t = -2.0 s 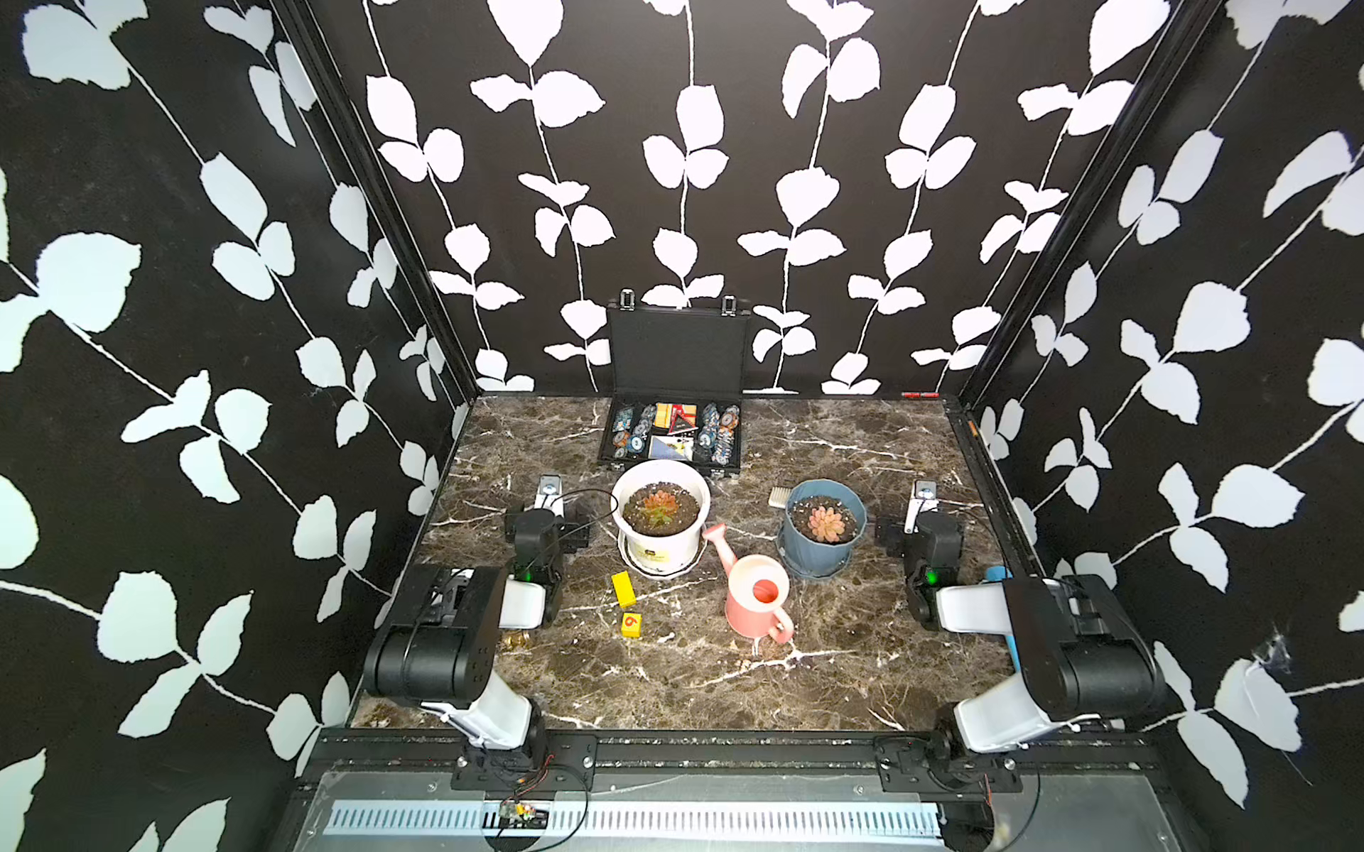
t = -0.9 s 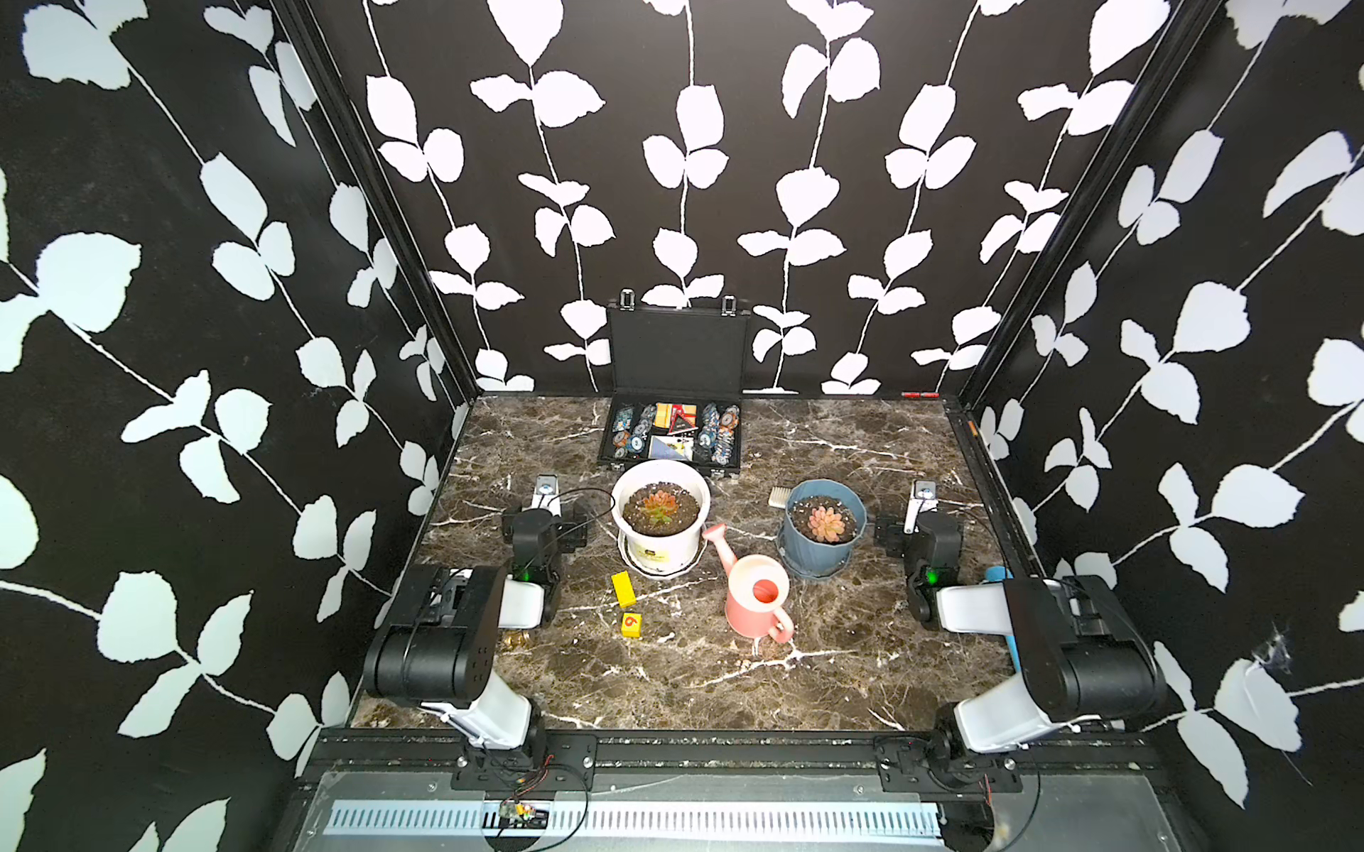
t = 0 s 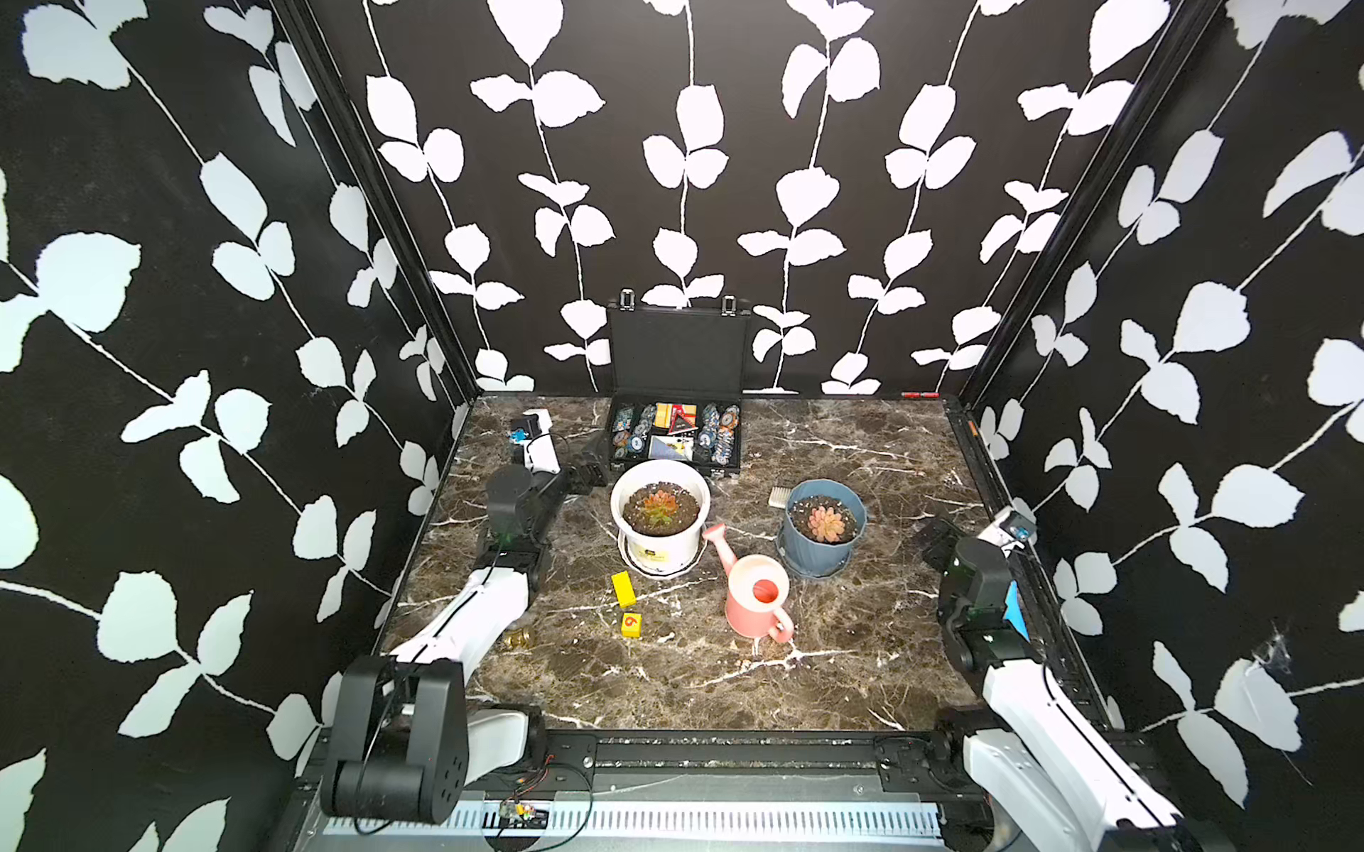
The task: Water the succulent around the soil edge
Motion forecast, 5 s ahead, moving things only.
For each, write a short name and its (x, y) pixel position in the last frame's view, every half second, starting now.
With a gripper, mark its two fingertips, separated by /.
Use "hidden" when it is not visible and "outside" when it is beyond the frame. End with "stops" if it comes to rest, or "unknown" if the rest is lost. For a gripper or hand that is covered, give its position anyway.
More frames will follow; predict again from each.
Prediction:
robot's left gripper: (555, 434)/(604, 434) (596, 436)/(642, 439) (692, 537)/(740, 569) (708, 602)/(755, 642) (690, 586)/(741, 623) (670, 574)/(726, 602) (658, 573)/(715, 597) (643, 576)/(700, 599) (651, 579)/(706, 606) (708, 605)/(757, 647) (734, 622)/(784, 655)
robot's right gripper: (941, 510)/(990, 545) (909, 513)/(959, 539) (817, 536)/(858, 533) (791, 633)/(815, 619) (782, 641)/(800, 628) (775, 624)/(784, 618) (768, 622)/(778, 619) (745, 622)/(755, 621) (727, 620)/(764, 619) (797, 558)/(855, 556) (868, 506)/(925, 516)

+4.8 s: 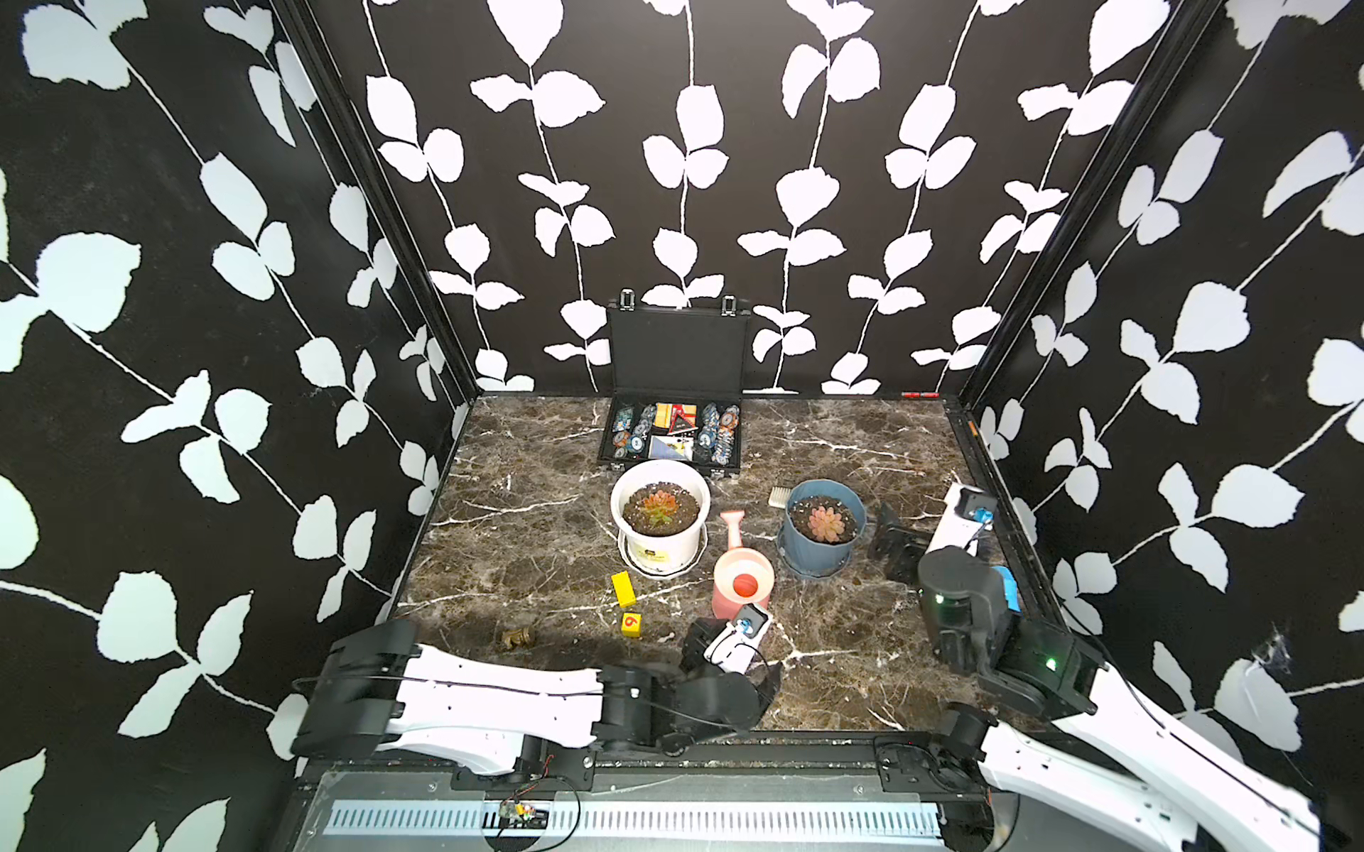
pink watering can: (742, 584) (742, 584) (742, 584) (742, 582) (744, 580) (728, 573) (714, 581) (717, 584) (757, 569) (759, 555) (766, 538)
robot's left gripper: (729, 623)/(778, 663) (733, 617)/(778, 636) (734, 614)/(769, 624) (734, 615)/(759, 620) (733, 617)/(744, 620) (708, 611)/(718, 616) (662, 587)/(671, 595) (674, 596)/(682, 604) (732, 568)/(741, 573) (731, 561)/(740, 566) (747, 537)/(756, 541)
robot's right gripper: (879, 507)/(943, 521) (848, 525)/(895, 531) (849, 528)/(894, 533) (851, 527)/(895, 533) (853, 527)/(897, 533) (863, 522)/(918, 536) (868, 529)/(923, 542) (876, 527)/(932, 541) stops

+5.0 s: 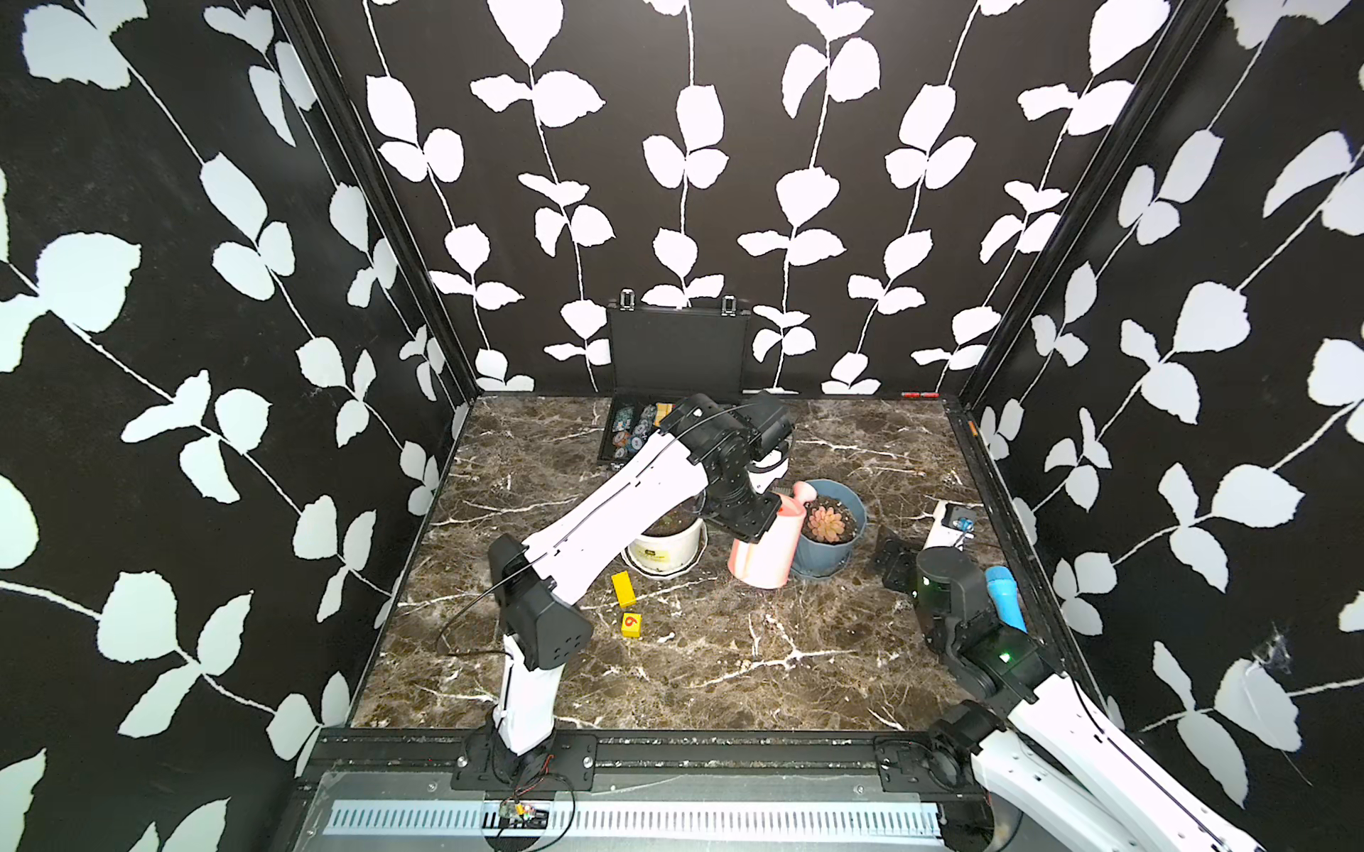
pink watering can: (767, 537) (788, 527) (804, 528) (811, 539) (818, 550) (818, 560) (807, 567) (787, 573) (767, 567) (757, 559) (720, 574)
robot's left gripper: (748, 536)/(757, 540) (767, 527)/(776, 531) (784, 526)/(793, 529) (792, 536)/(801, 538) (801, 549)/(810, 551) (799, 559)/(809, 562) (787, 560)/(797, 563) (767, 569)/(776, 573) (744, 564)/(754, 569) (738, 556)/(748, 560) (694, 584)/(703, 589)

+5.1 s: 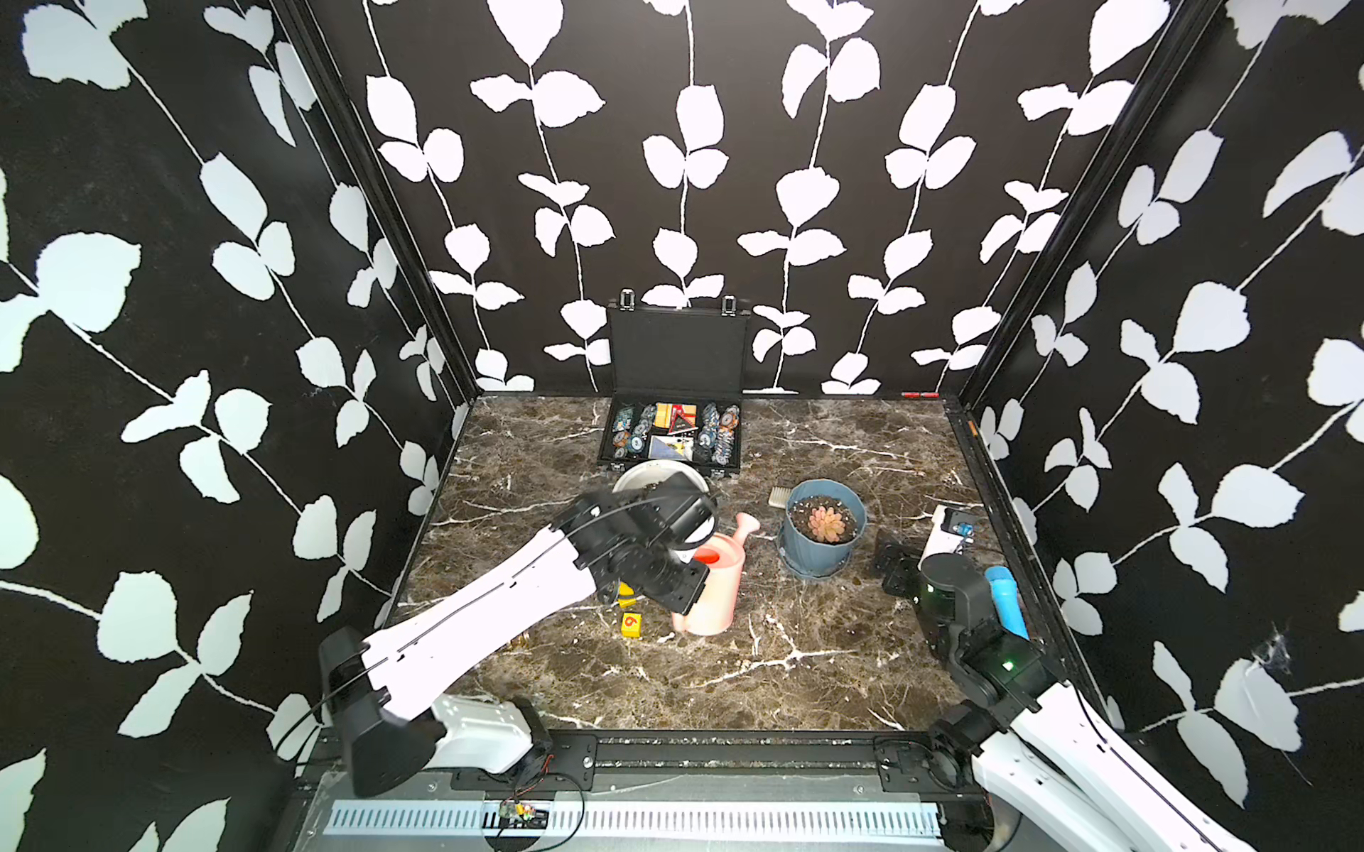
pink watering can: (710, 579) (720, 586) (732, 584) (746, 581) stops
robot's left gripper: (685, 592)/(694, 596) (696, 606)/(704, 611) (714, 619)/(723, 623) (738, 616)/(747, 618) (750, 615)/(759, 616) (736, 612)/(772, 617) (715, 530)/(778, 546) (570, 486)/(631, 483) (560, 540)/(616, 534) stops
robot's right gripper: (880, 532)/(934, 545) (869, 530)/(922, 540) (865, 530)/(917, 539) (863, 530)/(916, 538) (864, 529)/(916, 538) (864, 529)/(916, 538) (845, 536)/(887, 542) (767, 590)/(806, 588) (739, 606)/(776, 608) (730, 610)/(761, 615) (734, 614)/(752, 617)

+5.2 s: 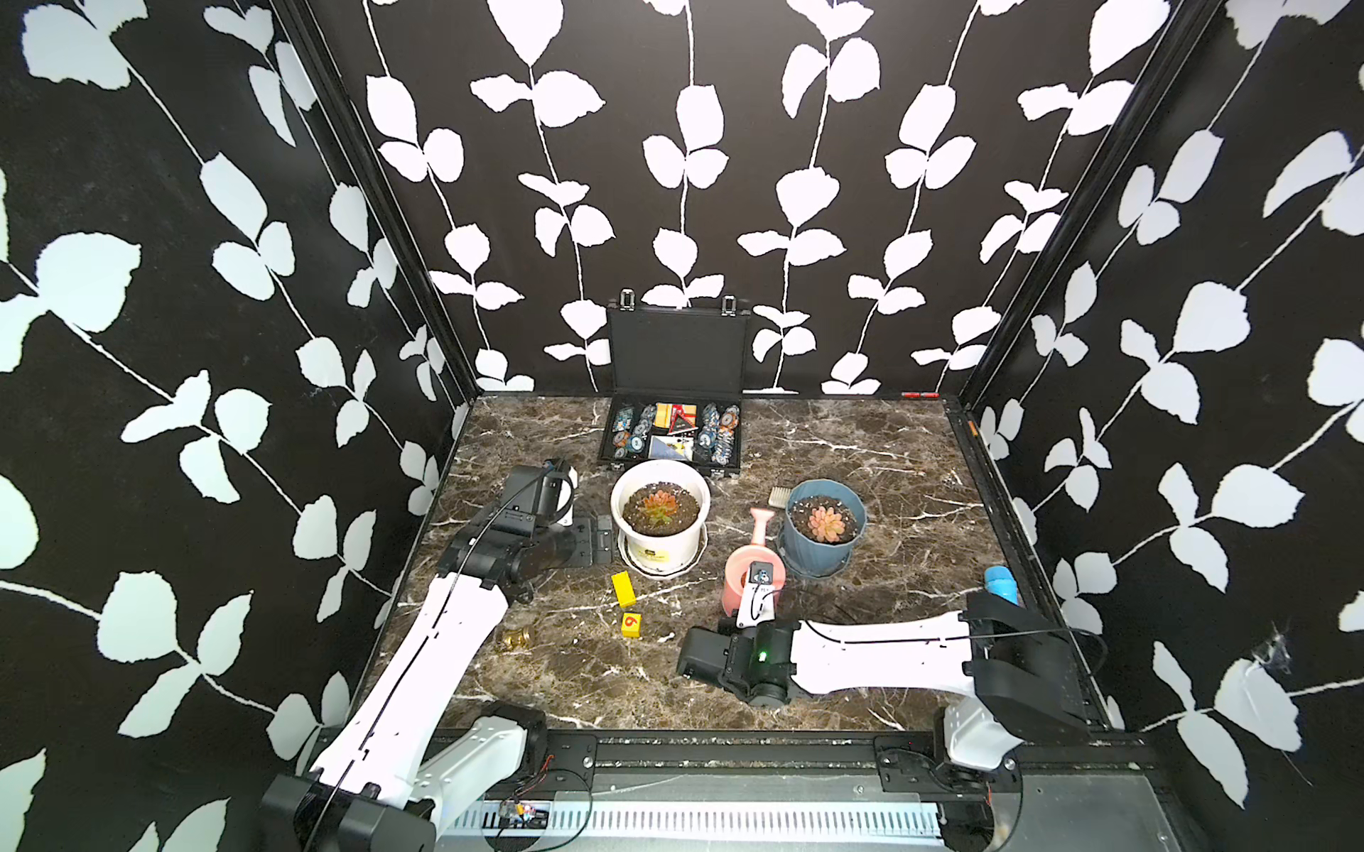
pink watering can: (752, 584) (766, 567) (788, 541) (777, 543) (741, 538) (720, 519) (705, 496) (686, 498) (671, 514) (672, 538) (691, 561)
robot's left gripper: (559, 541)/(615, 537) (566, 541)/(620, 538) (534, 547)/(594, 544) stops
robot's right gripper: (742, 612)/(754, 613) (762, 598)/(772, 598) (798, 575)/(809, 571) (796, 562)/(805, 556) (755, 551)/(764, 547) (743, 532)/(752, 527) (720, 503)/(729, 500) (702, 504)/(712, 501) (687, 520)/(696, 516) (683, 544)/(693, 540) (707, 568)/(716, 563)

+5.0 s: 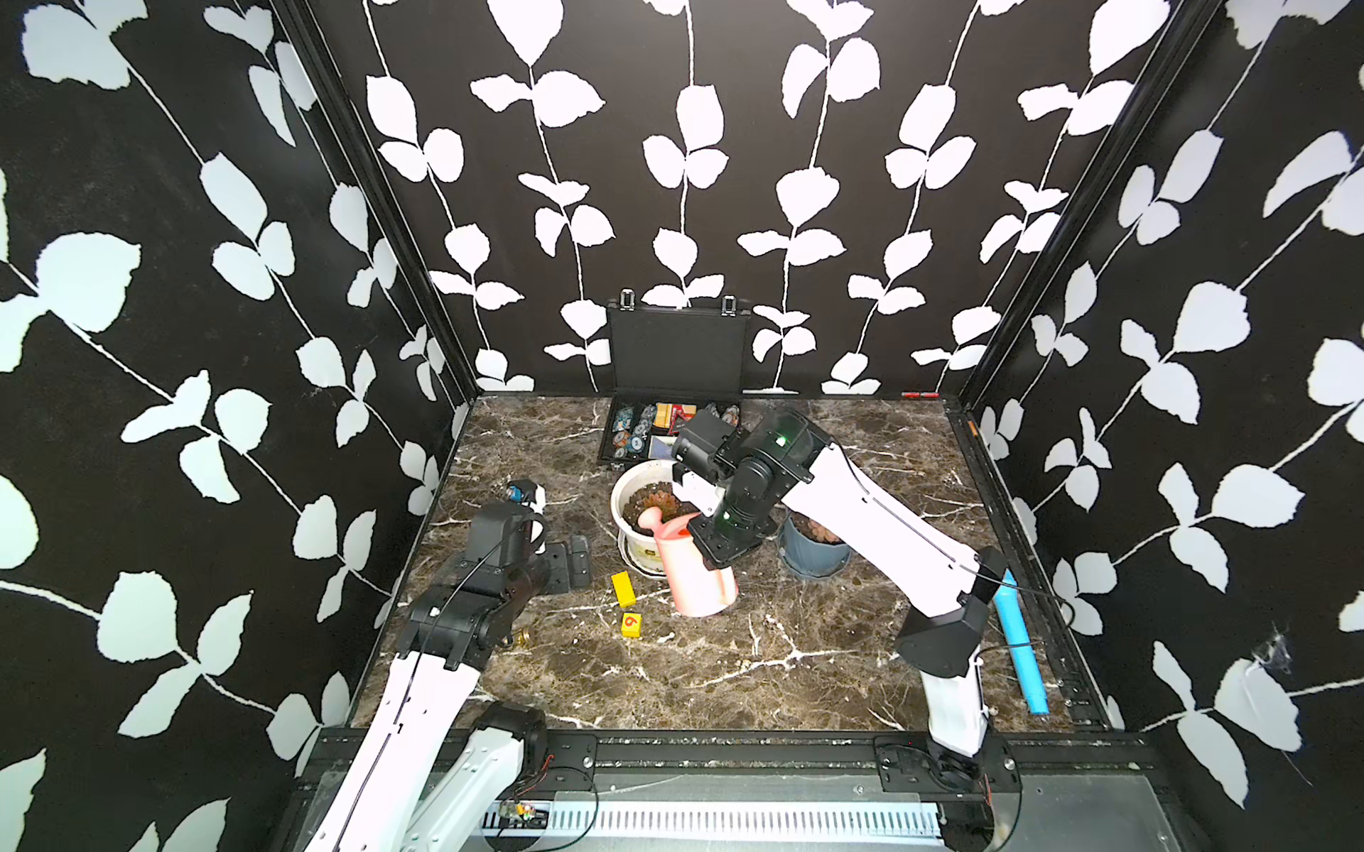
pink watering can: (693, 562) (715, 570) (731, 554) (736, 533) (716, 515) (714, 513) (686, 501) (674, 513) (667, 528) (701, 561) (731, 581)
robot's right gripper: (708, 569)/(717, 564) (729, 577)/(739, 572) (747, 559)/(756, 555) (751, 536)/(761, 532) (729, 519)/(739, 516) (727, 518)/(736, 515) (703, 509)/(713, 505) (690, 522)/(700, 518) (682, 536)/(691, 531) (725, 578)/(735, 572) (759, 593)/(767, 586)

